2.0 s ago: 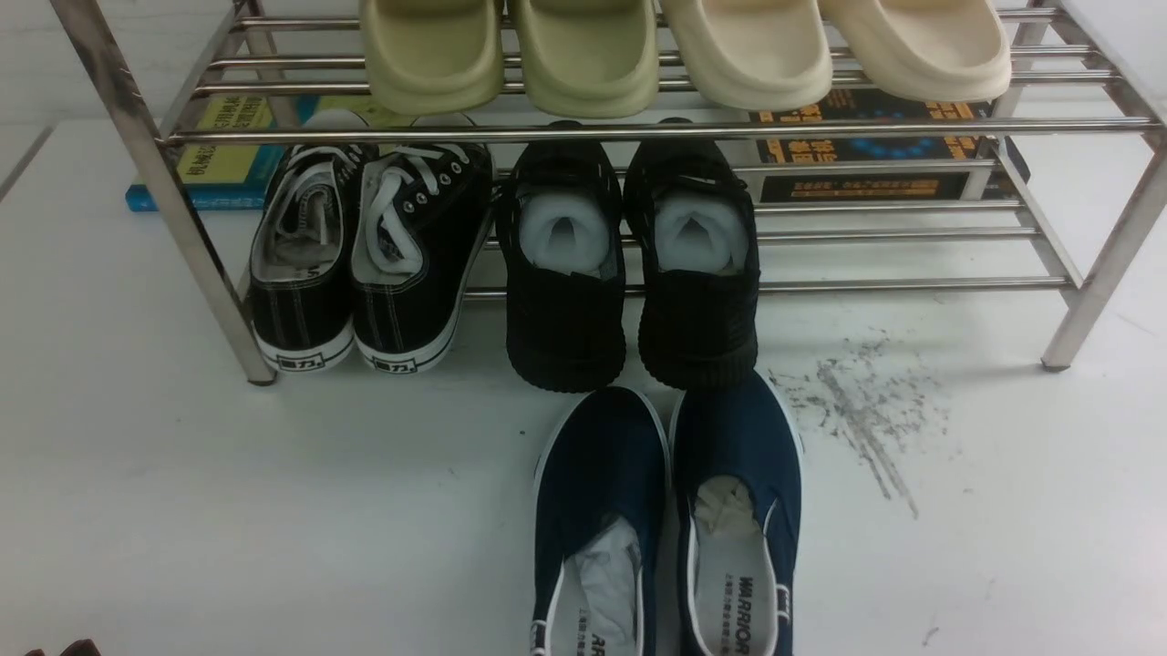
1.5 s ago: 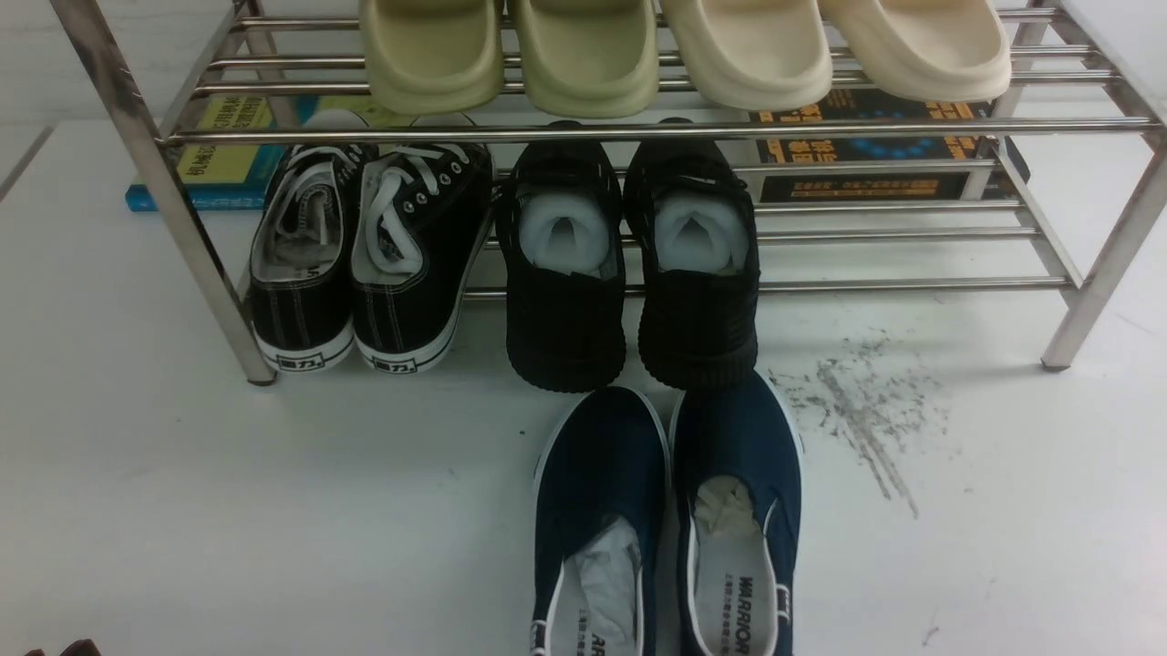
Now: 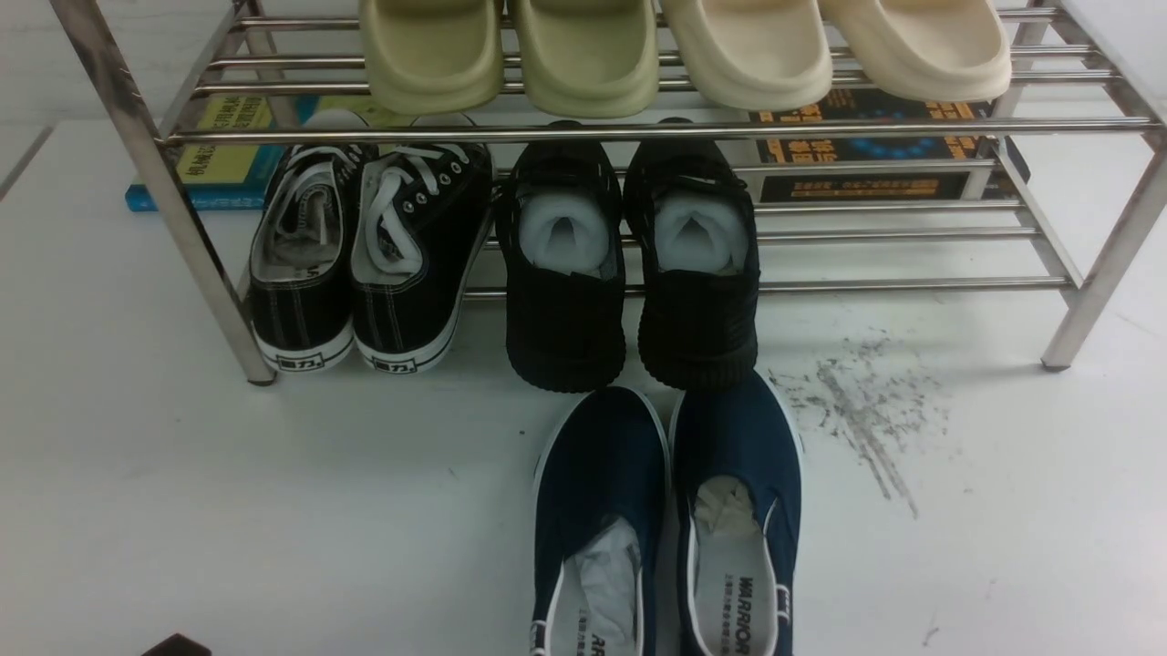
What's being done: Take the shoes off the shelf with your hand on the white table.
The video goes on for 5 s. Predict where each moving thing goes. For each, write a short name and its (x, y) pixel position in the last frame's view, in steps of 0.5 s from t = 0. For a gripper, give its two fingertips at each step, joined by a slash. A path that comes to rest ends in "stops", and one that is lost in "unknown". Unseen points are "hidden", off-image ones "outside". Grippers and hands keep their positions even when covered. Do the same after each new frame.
black canvas sneaker with white laces: (310, 244) (310, 244) (310, 244) (310, 244) (310, 244) (309, 245) (299, 258) (248, 282) (188, 414) (188, 538) (266, 543)
robot's left gripper: outside (99, 576)/(100, 575) (113, 428)/(119, 425) (159, 277)/(219, 257) (227, 263)/(284, 248) (233, 274)/(288, 261) (258, 305)/(260, 304) (182, 324)/(184, 323) outside outside (160, 644)/(162, 643)

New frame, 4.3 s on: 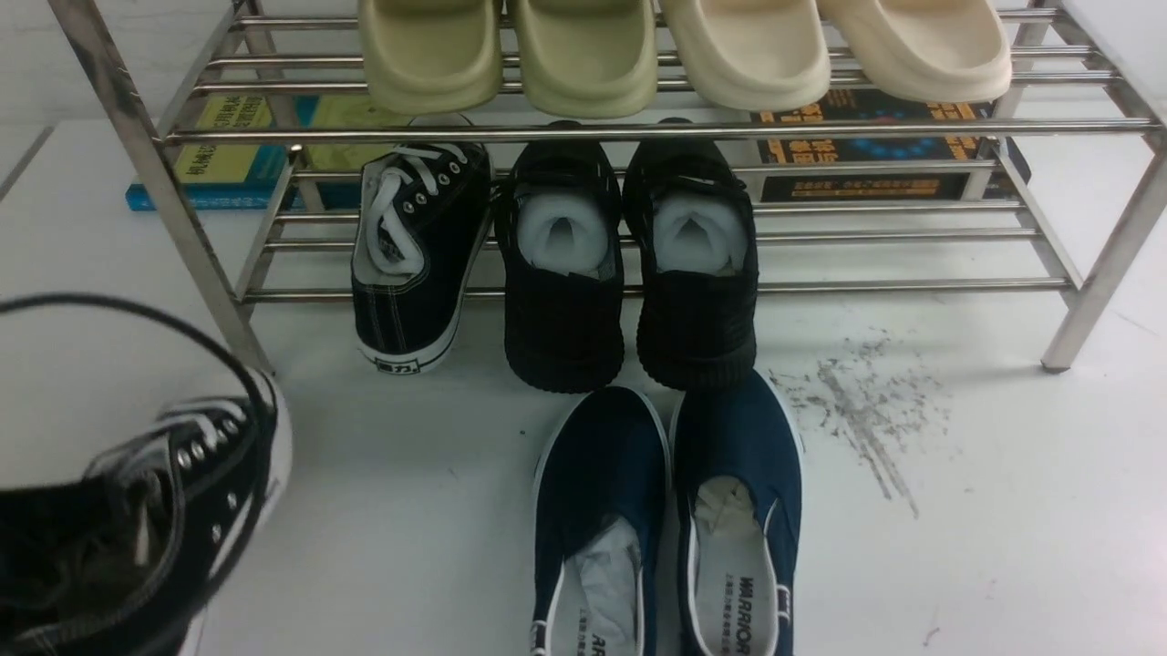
black canvas sneaker with white laces: (157, 536) (235, 541) (295, 545) (315, 546) stops
robot's left gripper: (19, 604)/(21, 603) outside (208, 649)/(210, 648) (218, 642)/(221, 640) (190, 635)/(255, 603) (122, 440)/(207, 406) (206, 414)/(207, 414) (250, 317)/(295, 300) (329, 275)/(393, 257) (338, 294)/(396, 280) (355, 294)/(357, 293)

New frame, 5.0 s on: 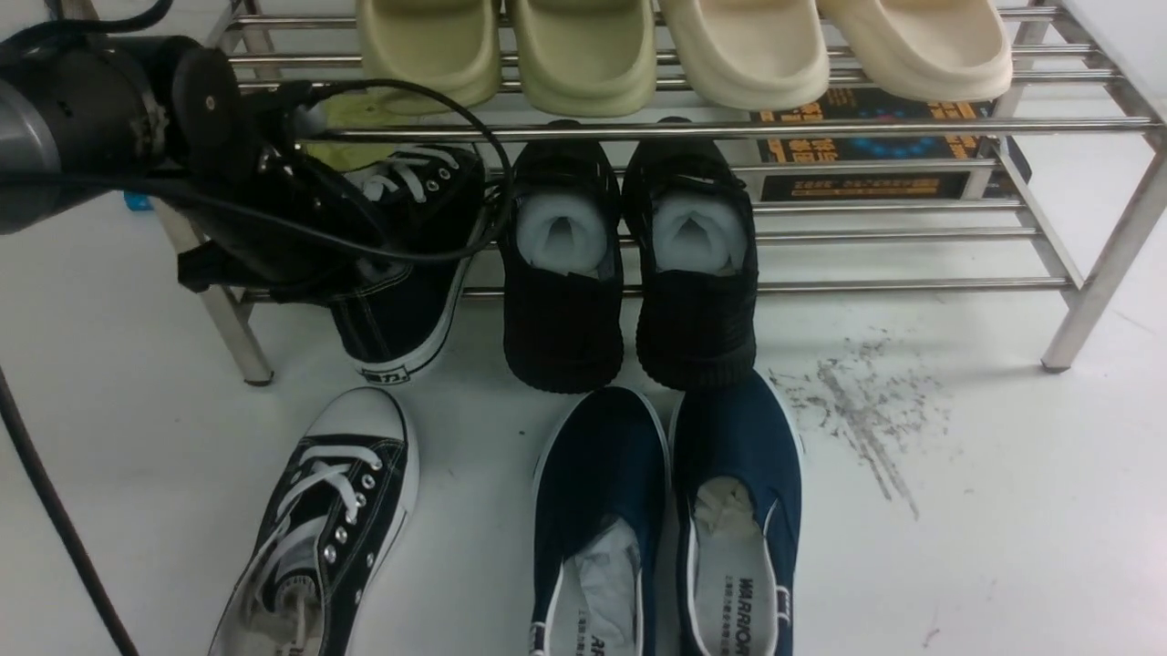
black canvas sneaker with white laces: (407, 251) (342, 273) (277, 356) (336, 542) (375, 538) (414, 534) (441, 532) (449, 532) stops
robot's left gripper: (355, 294)/(357, 293) (271, 307)/(274, 306) (138, 368)/(142, 367) (231, 599)/(235, 598) (345, 537)/(349, 536) (337, 552)/(341, 551) (360, 593)/(366, 592) (354, 598)/(414, 585) (274, 458)/(362, 444) (293, 561)/(293, 561) (392, 637)/(392, 637)

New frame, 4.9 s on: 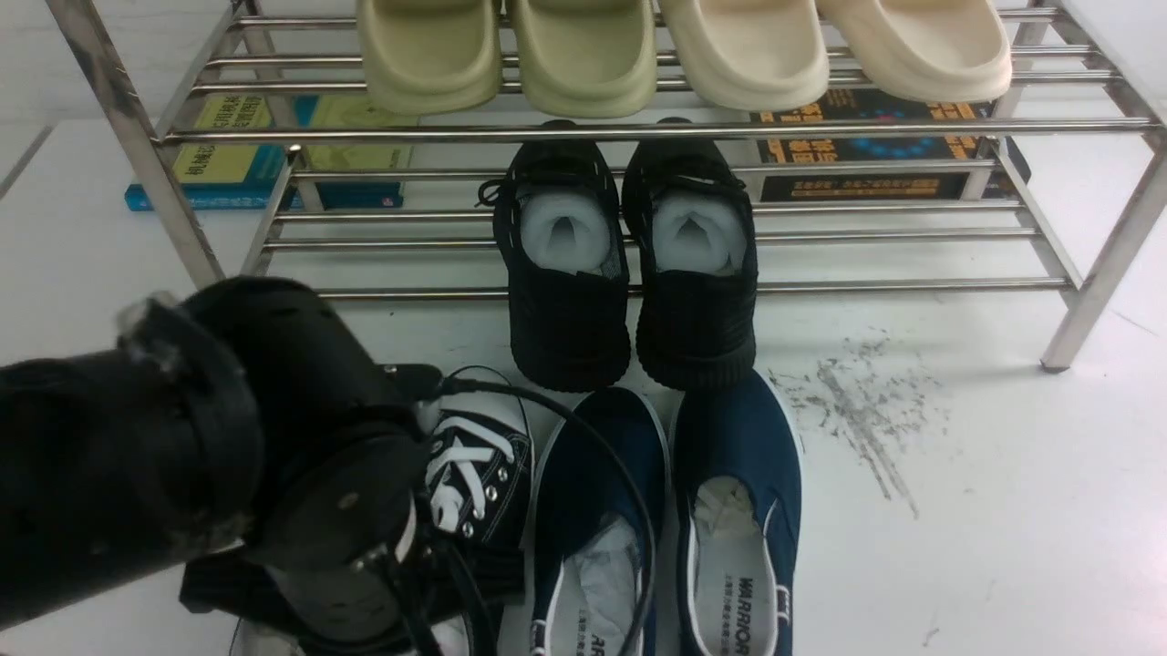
robot's left gripper: (380, 630)/(380, 630) (437, 615)/(438, 615) (262, 468)/(262, 468) (80, 595)/(82, 595) (303, 626)/(306, 626) (263, 596)/(268, 597) (236, 593)/(243, 596) (63, 650)/(74, 649) outside outside outside

